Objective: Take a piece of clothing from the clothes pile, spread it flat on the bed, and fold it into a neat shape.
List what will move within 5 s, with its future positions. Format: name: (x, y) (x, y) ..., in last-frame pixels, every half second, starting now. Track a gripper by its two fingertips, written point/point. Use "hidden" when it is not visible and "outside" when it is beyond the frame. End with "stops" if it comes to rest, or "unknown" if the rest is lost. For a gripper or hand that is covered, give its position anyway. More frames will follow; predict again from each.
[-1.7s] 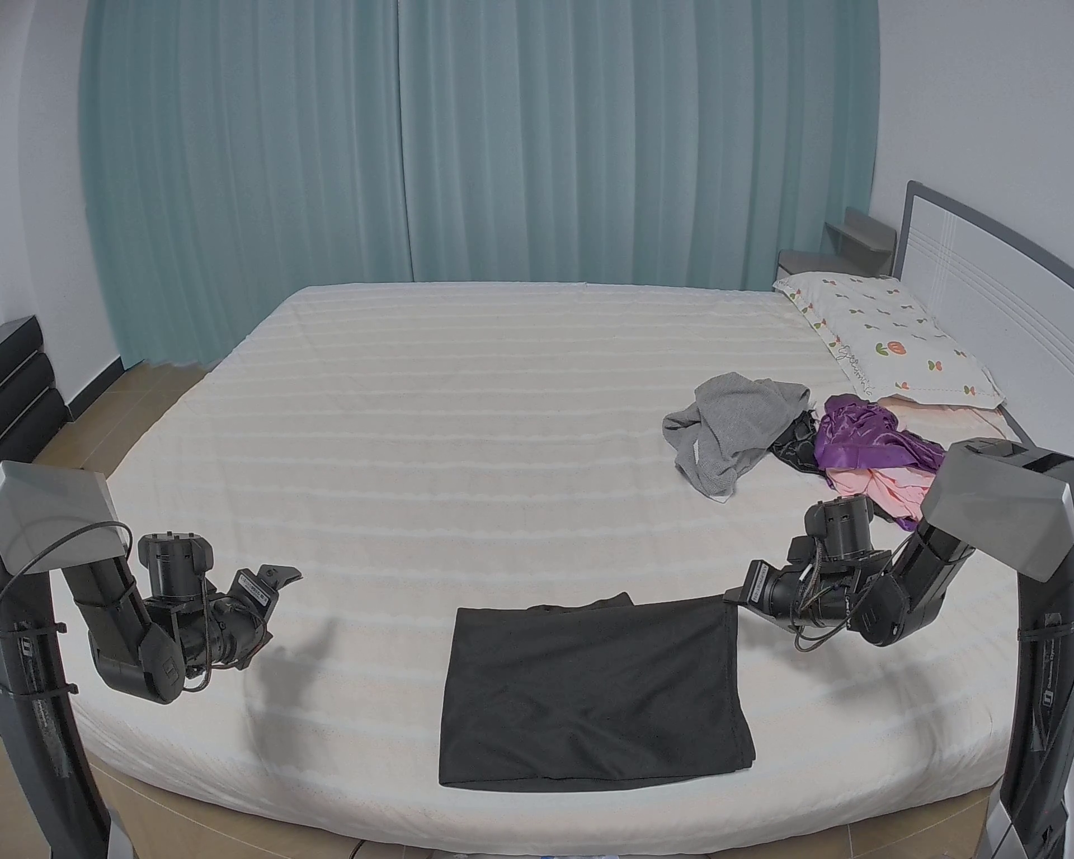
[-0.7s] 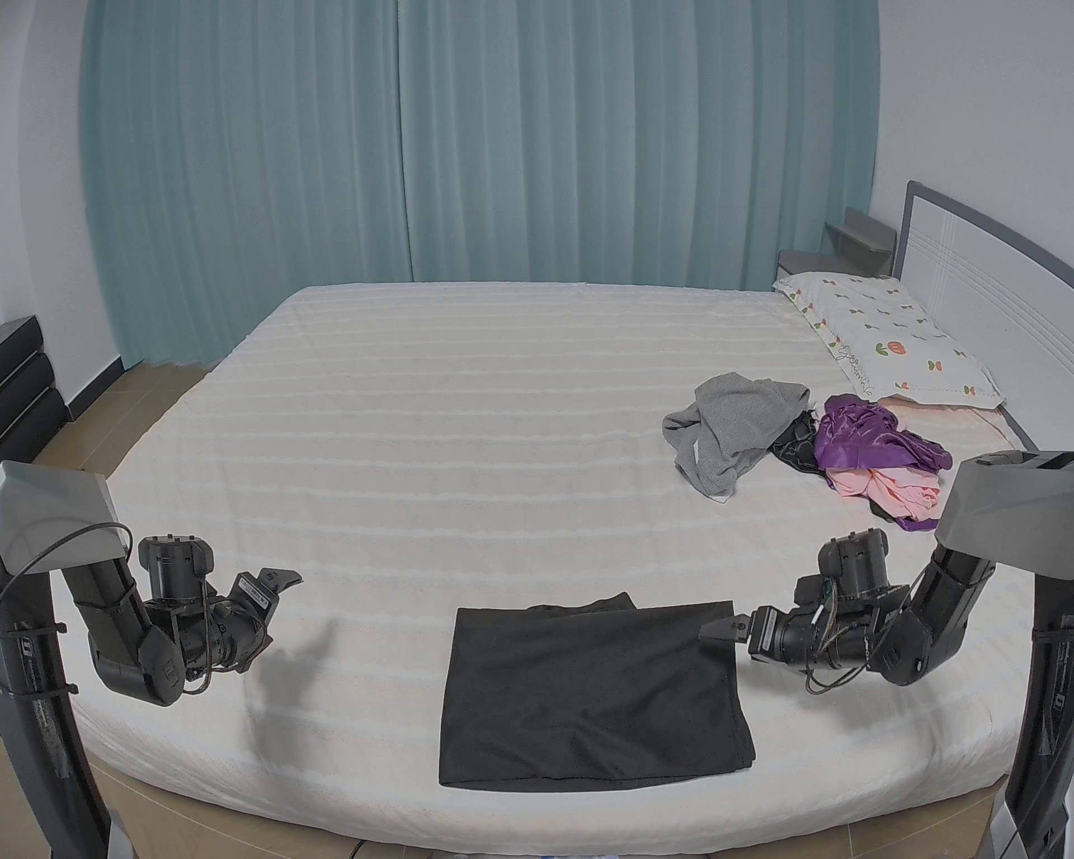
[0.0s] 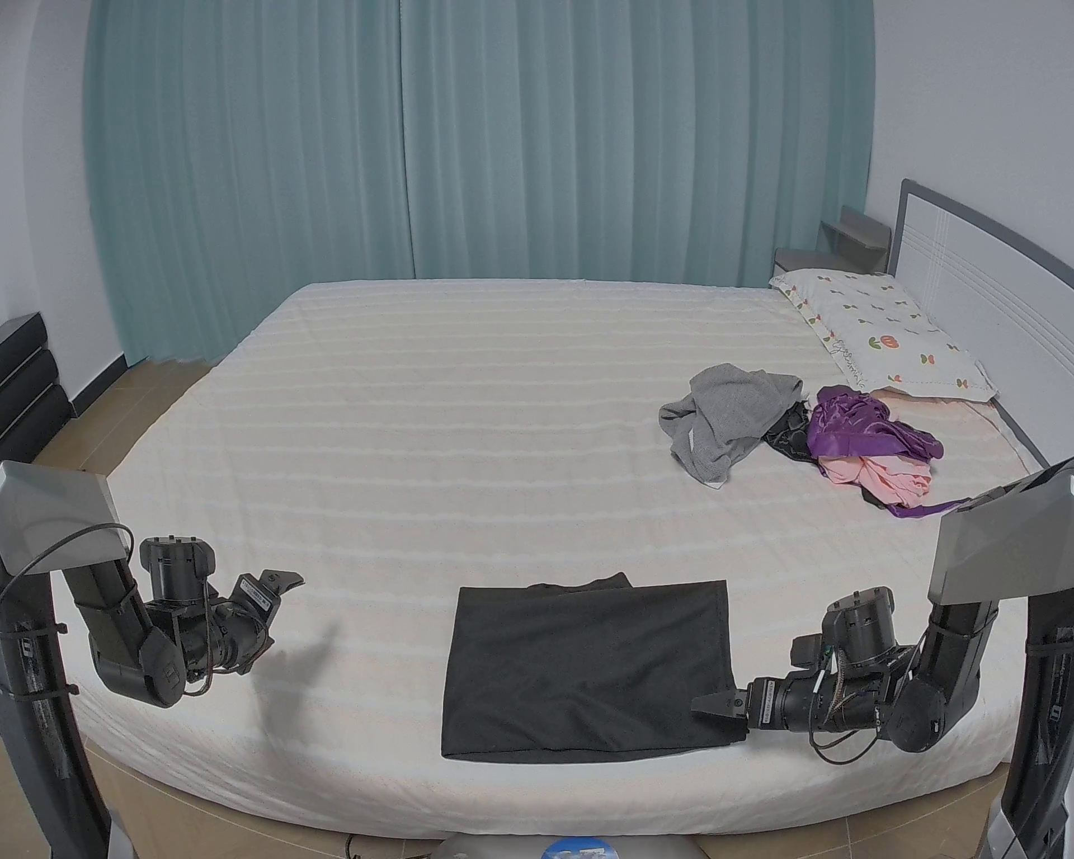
black folded garment: (592, 673) (595, 672) (597, 671) (597, 671) (597, 671) (597, 669) (601, 666) (599, 669) (583, 658) (567, 647) (550, 636)
robot's left gripper: (271, 639)/(299, 581) (271, 639)/(299, 581) (271, 639)/(299, 581) (271, 639)/(299, 581) (270, 639)/(299, 581) (271, 639)/(299, 581) (271, 639)/(299, 581) (271, 639)/(299, 581) (275, 645)/(306, 588) (283, 641)/(314, 584) (295, 641)/(329, 585)
robot's right gripper: (696, 703)/(751, 709) (735, 720)/(738, 720) (745, 722)/(749, 722) (707, 651)/(760, 659) (678, 576)/(726, 604) (715, 583)/(718, 584) (725, 576)/(728, 578) (706, 563)/(747, 604) (753, 552)/(783, 608) stops

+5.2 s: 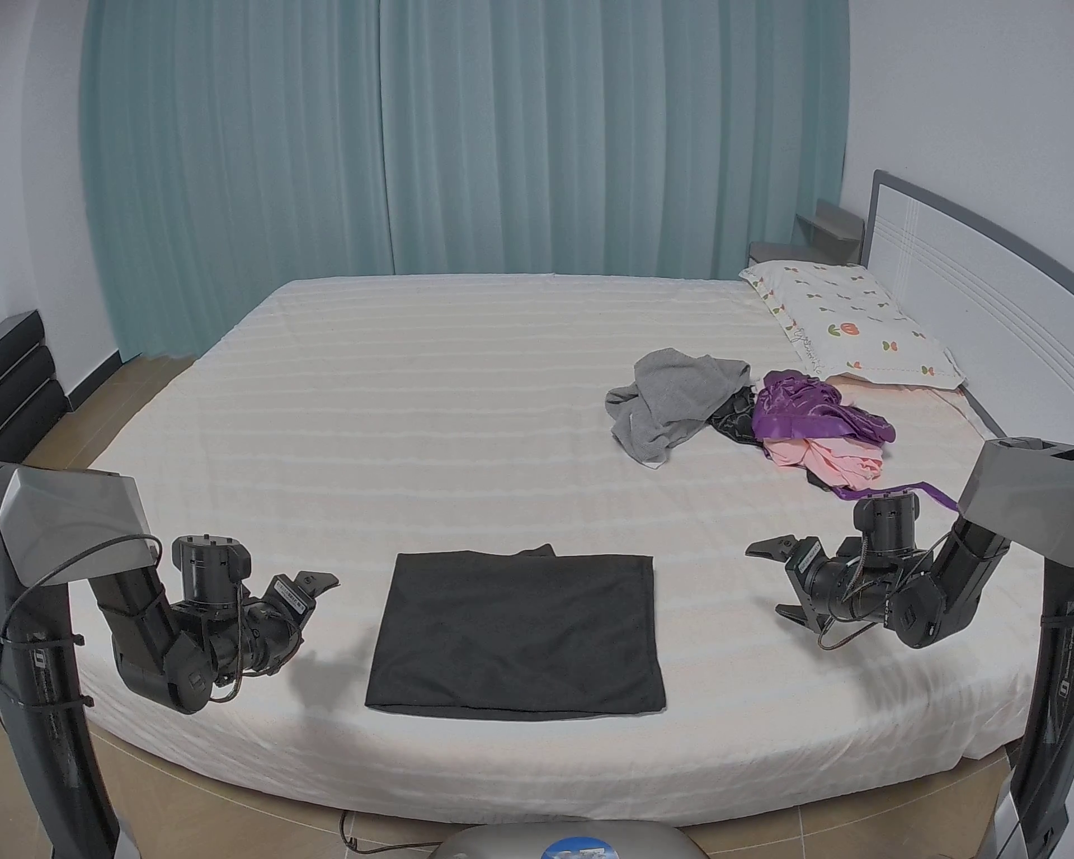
black folded garment: (519, 636) (480, 643) (480, 644) (480, 644) (480, 644) (479, 644) (477, 643) (482, 643) stops
robot's left gripper: (301, 638)/(335, 583) (330, 626)/(379, 588) (334, 631)/(385, 597) (340, 636)/(392, 603) (364, 622)/(367, 620) (358, 622)/(362, 619) stops

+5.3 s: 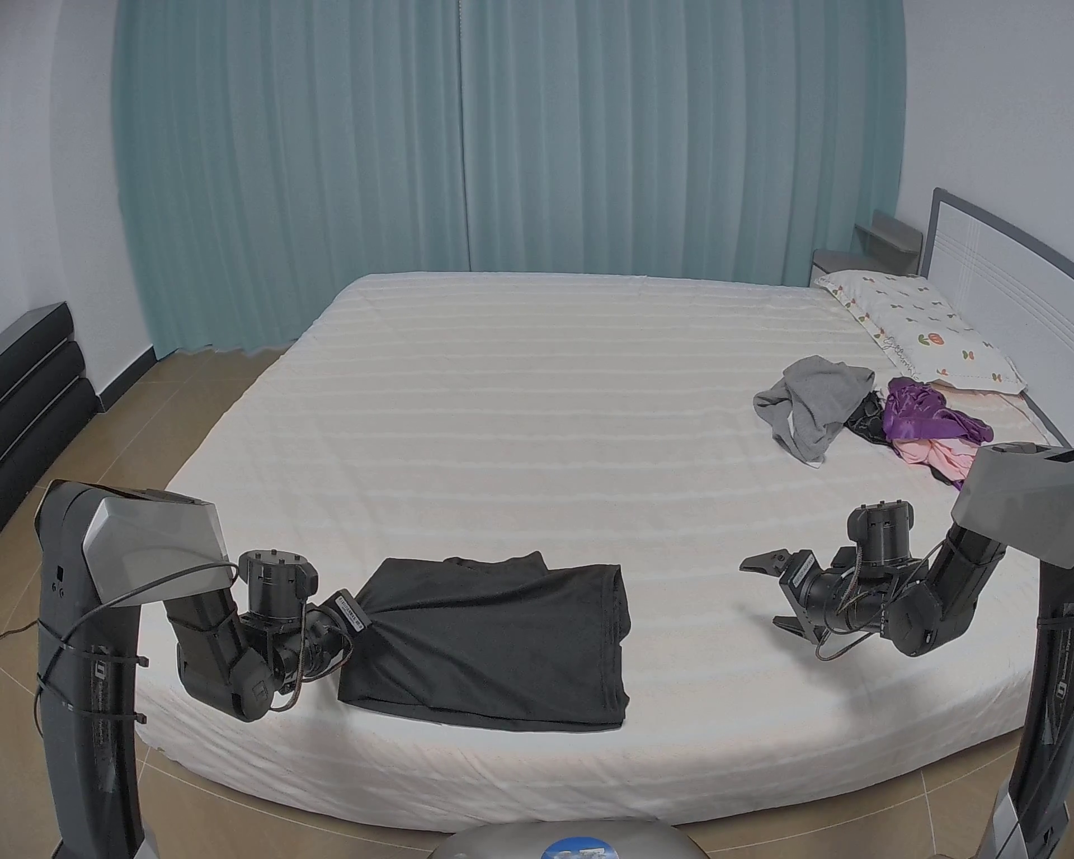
robot's left gripper: (354, 616)/(357, 614) (352, 622)/(356, 620) (334, 647)/(383, 605) (328, 645)/(375, 600) (308, 617)/(353, 566) (260, 566)/(317, 522) (181, 541)/(257, 524) (56, 612)/(129, 627) outside outside/(20, 678) (17, 694)/(91, 727)
robot's right gripper: (743, 568)/(775, 620) (743, 570)/(776, 622) (743, 570)/(776, 622) (743, 570)/(776, 622) (736, 572)/(770, 624) (769, 534)/(812, 585) (903, 530)/(947, 566) (1011, 633)/(1057, 620) (1058, 672)/outside (1072, 647)/outside (1009, 709)/(1069, 671)

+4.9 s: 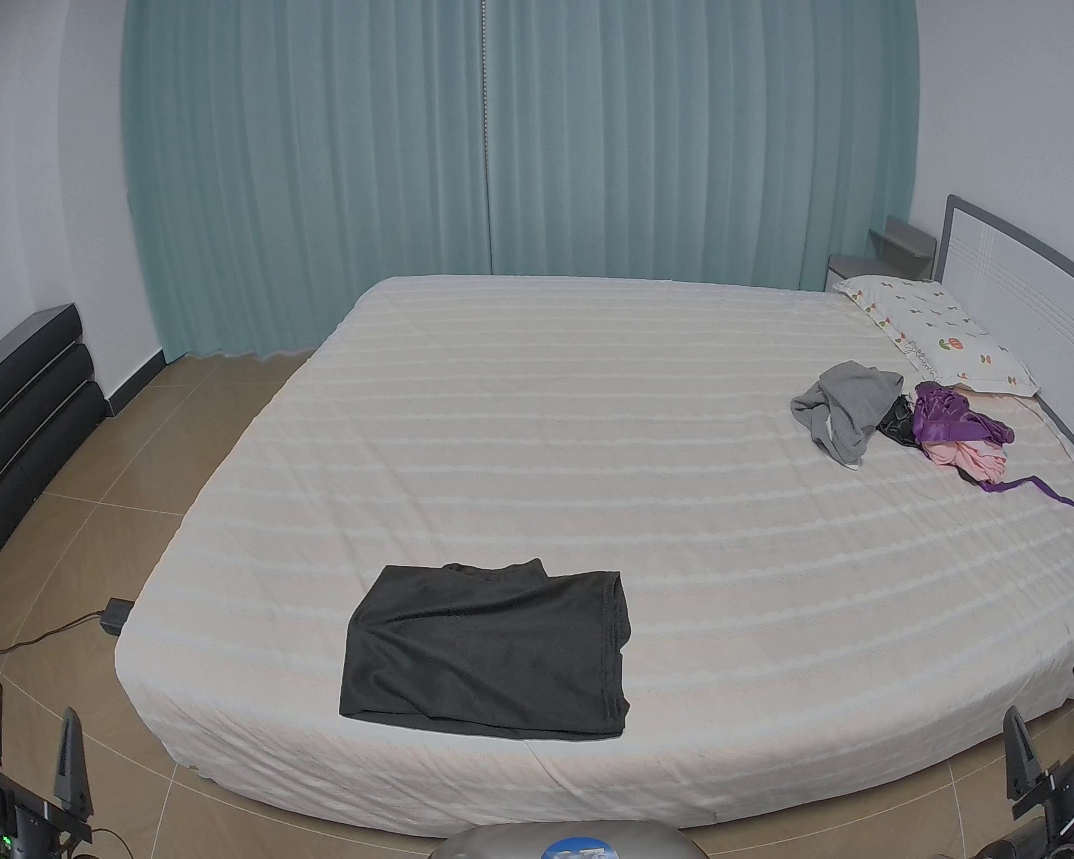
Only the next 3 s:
robot's left gripper: (2, 683)/(72, 711) (38, 703)/(113, 744) (33, 705)/(102, 735) (50, 709)/(122, 752) (59, 717)/(137, 765) stops
robot's right gripper: (1012, 706)/(1073, 665) (1003, 715)/(1067, 670) (984, 736)/(1048, 684) (967, 763)/(1028, 694) (996, 738)/(1050, 685) (1007, 726)/(1064, 675) (996, 736)/(1056, 690)

